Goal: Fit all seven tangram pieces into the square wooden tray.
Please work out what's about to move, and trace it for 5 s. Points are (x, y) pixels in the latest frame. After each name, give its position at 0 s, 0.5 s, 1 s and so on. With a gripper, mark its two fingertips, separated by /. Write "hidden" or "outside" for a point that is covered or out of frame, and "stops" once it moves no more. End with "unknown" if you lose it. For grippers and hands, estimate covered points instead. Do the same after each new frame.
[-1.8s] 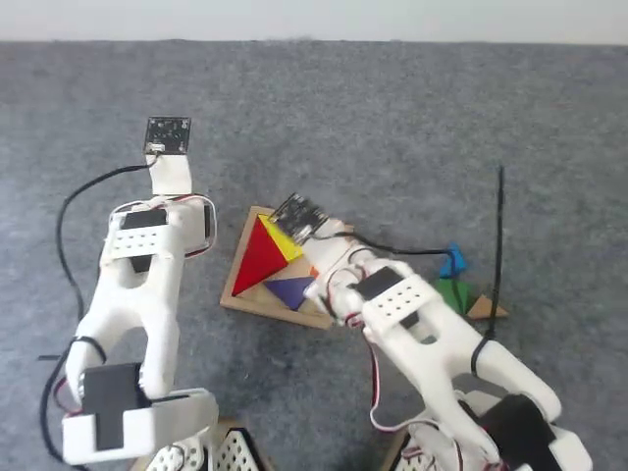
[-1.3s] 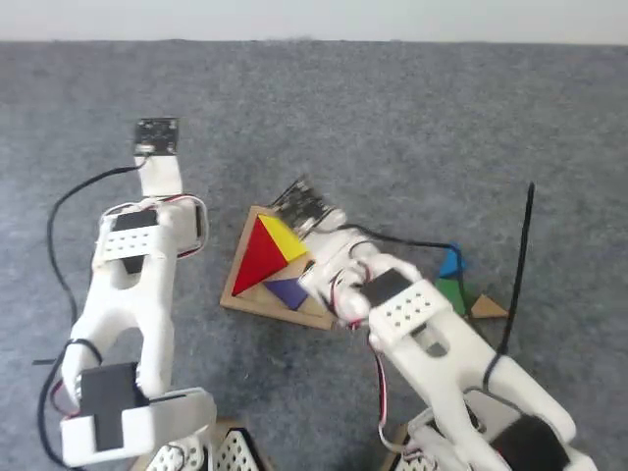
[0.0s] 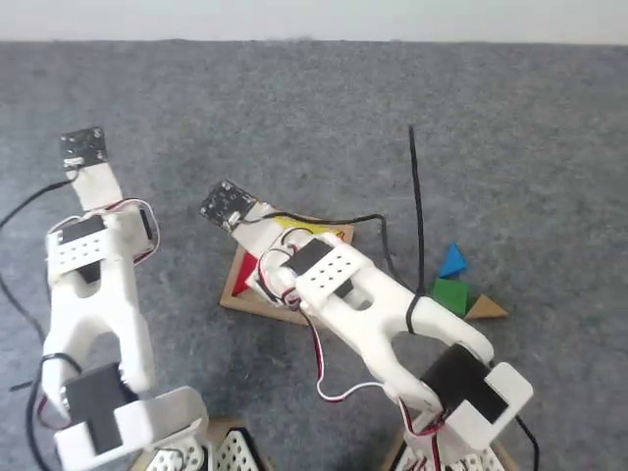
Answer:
purple triangle: hidden (296, 298) (301, 299) (308, 300) stops
left gripper: (126, 230)/(137, 227) (126, 230)/(137, 227) (126, 231)/(138, 228) (127, 232)/(139, 229) (137, 244)/(149, 242) (151, 262)/(163, 261) (160, 269)/(172, 270) (163, 272)/(175, 273) stops
right gripper: (270, 278)/(278, 269) (278, 286)/(286, 277) (293, 281)/(301, 272) (311, 267)/(320, 259) (375, 266)/(385, 260) (453, 275)/(465, 272) (472, 285)/(486, 286) (480, 288)/(501, 298) (482, 286)/(510, 305) (475, 293)/(501, 319) (475, 295)/(500, 322)

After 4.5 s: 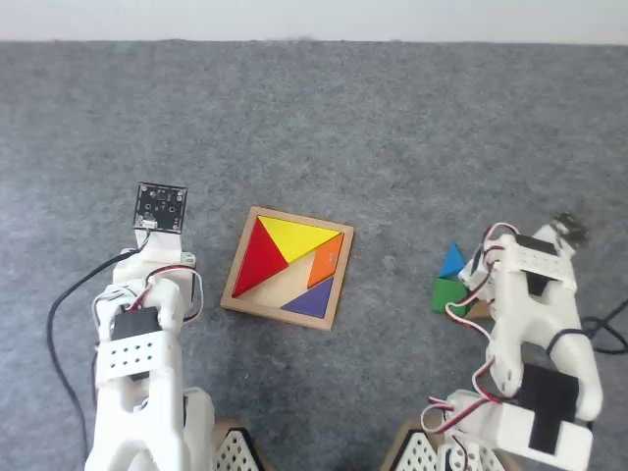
right gripper: (475, 293)/(501, 319) (475, 295)/(500, 322) (475, 296)/(498, 326) (471, 298)/(494, 327) (486, 304)/(498, 312) (514, 312)/(507, 288) (509, 324)/(493, 294) (492, 332)/(476, 300) stops

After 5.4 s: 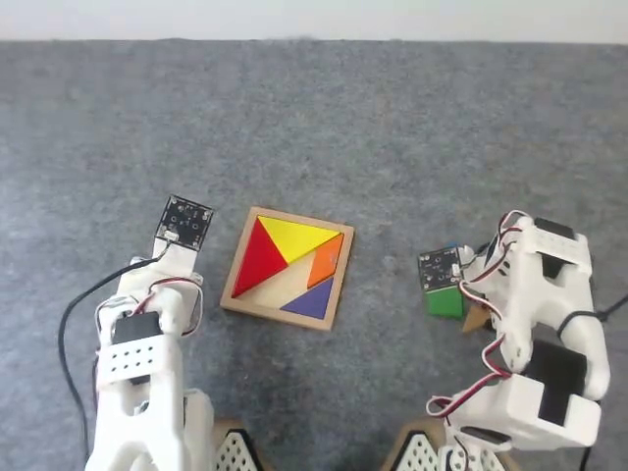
small tan triangle: (478, 318) (475, 317) (471, 314) (471, 315) (471, 313) (472, 306) hidden hidden (435, 236) hidden hidden
green square: (446, 298) (444, 298) (443, 298) (443, 298) (443, 297) (443, 294) (440, 278) (438, 269) (432, 281) (430, 286) (430, 286)
small blue triangle: (452, 262) hidden hidden (452, 262) (452, 262) (451, 261) (444, 247) (440, 235) (436, 248) (436, 253) (437, 253)
left gripper: (170, 282)/(182, 285) (170, 282)/(182, 285) (170, 282)/(182, 285) (170, 282)/(182, 285) (170, 282)/(182, 285) (170, 282)/(182, 285) (170, 282)/(182, 285) (170, 282)/(182, 285) (170, 282)/(182, 285) (161, 284)/(173, 286) (156, 286)/(168, 287)
right gripper: (488, 328)/(477, 303) (484, 325)/(474, 304) (477, 324)/(468, 304) (477, 325)/(468, 305) (477, 322)/(469, 302) (477, 315)/(471, 295) (461, 287)/(463, 267) (472, 265)/(479, 245) (445, 253)/(456, 235) (358, 265)/(371, 249) (289, 284)/(303, 269)

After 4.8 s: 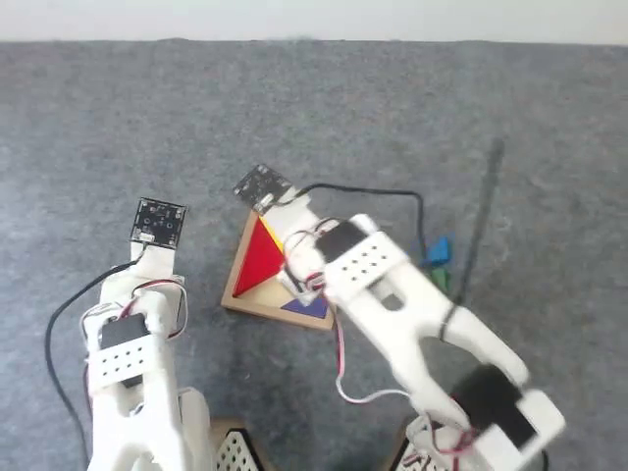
purple triangle: (311, 300) (311, 300) (311, 300) (311, 300) (311, 300) (311, 300) (311, 300) (301, 304) (295, 305) stops
small tan triangle: hidden hidden hidden hidden (266, 287) hidden hidden hidden hidden (237, 291) (237, 291)
orange parallelogram: hidden (325, 260) (325, 260) (325, 260) (325, 260) (325, 260) (325, 260) (318, 265) (313, 267) stops
left gripper: (156, 286)/(168, 287) (156, 286)/(168, 287) (156, 286)/(168, 287) (156, 286)/(168, 287) (159, 285)/(171, 287) (231, 295)/(242, 301) (266, 283)/(276, 290) (253, 281)/(263, 287) (217, 278)/(228, 282) (172, 272)/(184, 274) (147, 271)/(159, 271)
right gripper: (300, 279)/(315, 264) (272, 291)/(286, 276) (259, 297)/(274, 279) (260, 292)/(277, 273) (317, 262)/(335, 248) (403, 271)/(419, 265) (419, 273)/(433, 268) (419, 272)/(433, 267) (399, 271)/(412, 266) (366, 270)/(379, 265) (333, 268)/(345, 264)

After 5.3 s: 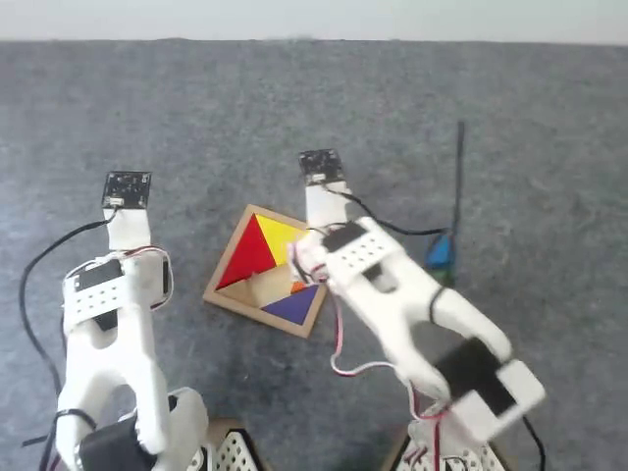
purple triangle: (293, 305) (293, 305) (324, 290) (348, 279) stops
small tan triangle: (237, 291) (237, 291) (272, 291) (300, 291) stops
square wooden tray: (275, 271) (275, 271) (299, 264) (318, 258) stops
large red triangle: (248, 254) (248, 254) (272, 257) (290, 259) stops
large yellow triangle: (290, 239) (290, 239) (304, 233) (315, 228) (315, 228) hidden hidden (315, 228) stops
orange parallelogram: (312, 268) (312, 268) (332, 254) (347, 243) (347, 243) hidden hidden hidden (347, 243) stops
right gripper: (313, 267)/(326, 265) (294, 277)/(307, 276) (322, 255)/(334, 254) (344, 240)/(356, 237) (336, 251)/(347, 246) (313, 266)/(323, 259) (298, 274)/(308, 266) (335, 259)/(346, 252) (426, 258)/(439, 254) (456, 265)/(472, 261) (450, 275)/(468, 272)

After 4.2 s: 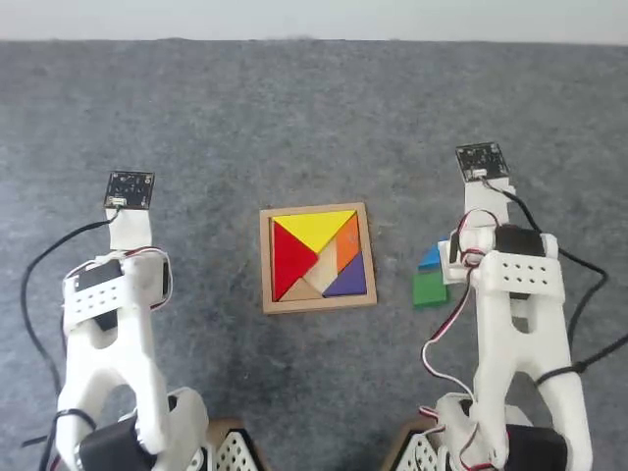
green square: (430, 288) (430, 288) (430, 288) (430, 291) (437, 297) (441, 298) hidden (441, 298) (441, 298) (442, 298) (419, 295)
small blue triangle: (437, 253) (437, 253) (437, 253) (437, 255) (442, 262) (446, 263) hidden hidden hidden hidden hidden
left gripper: (140, 272)/(152, 272) (140, 272)/(152, 272) (140, 272)/(152, 272) (140, 272)/(152, 272) (140, 272)/(152, 272) (142, 276)/(154, 276) (145, 288)/(157, 288) stops
right gripper: (460, 258)/(475, 255) (454, 269)/(470, 266) (448, 280)/(466, 276) (451, 304)/(472, 298) (488, 342)/(513, 330) (487, 321)/(513, 310) (435, 305)/(468, 298) (420, 301)/(459, 295) (421, 299)/(461, 293) (424, 299)/(460, 293) (403, 298)/(436, 290)

